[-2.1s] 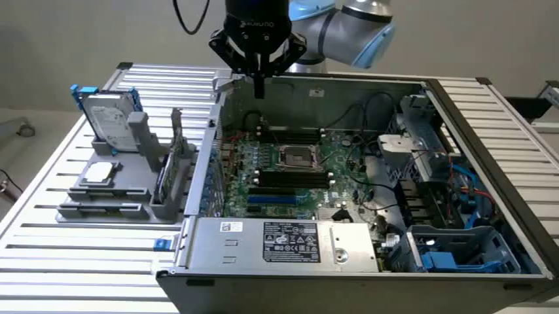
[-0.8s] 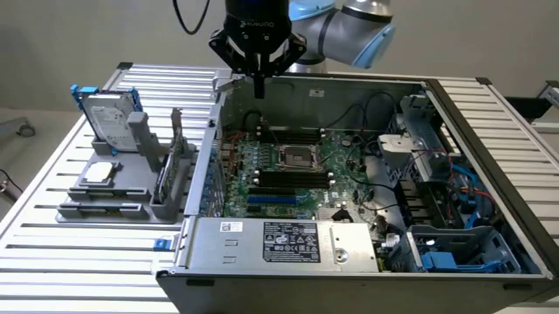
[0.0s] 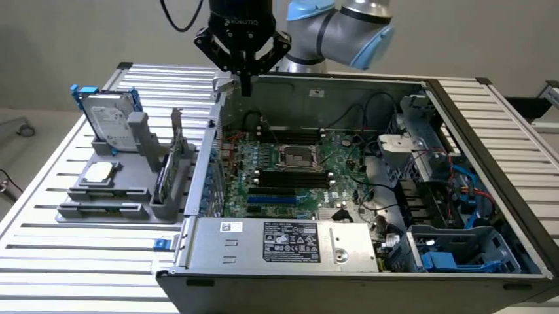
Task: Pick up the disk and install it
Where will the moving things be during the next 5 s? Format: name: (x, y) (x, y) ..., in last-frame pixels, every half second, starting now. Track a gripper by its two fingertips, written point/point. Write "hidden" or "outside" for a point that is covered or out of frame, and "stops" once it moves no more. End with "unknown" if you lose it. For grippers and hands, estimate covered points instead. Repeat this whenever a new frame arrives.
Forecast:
gripper: (249, 98)/(248, 98) (235, 94)/(235, 94) (222, 90)/(222, 90) (209, 87)/(209, 87) (197, 83)/(196, 83) (184, 80)/(184, 80) (172, 76)/(172, 76) (160, 73)/(160, 73) (148, 70)/(148, 70) (136, 68)/(135, 68) (123, 68)/(123, 68)

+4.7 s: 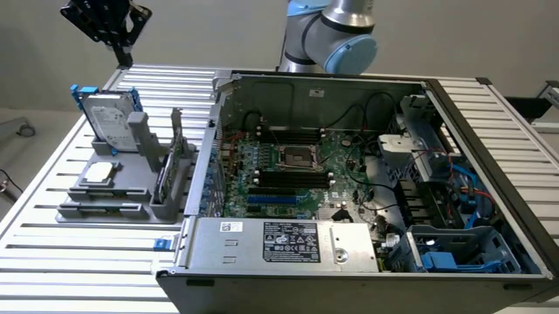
gripper: (131, 68)/(130, 68) (118, 69)/(117, 69) (105, 69)/(105, 69) (92, 70)/(92, 70) (84, 69)/(84, 69) (84, 69)/(84, 69) (84, 69)/(84, 69) (84, 69)/(84, 69) (84, 69)/(84, 69) (84, 69)/(84, 69) (86, 73)/(86, 73)

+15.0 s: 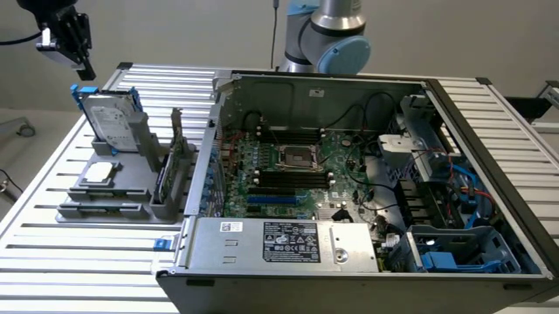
gripper: (91, 82)/(91, 83) (88, 82)/(88, 82) (88, 82)/(87, 83) (90, 79)/(85, 88) (91, 78)/(83, 91) (94, 80)/(85, 96) (95, 84)/(86, 100) (96, 88)/(87, 104) (97, 91)/(89, 108) (100, 95)/(91, 111) (102, 97)/(94, 113)

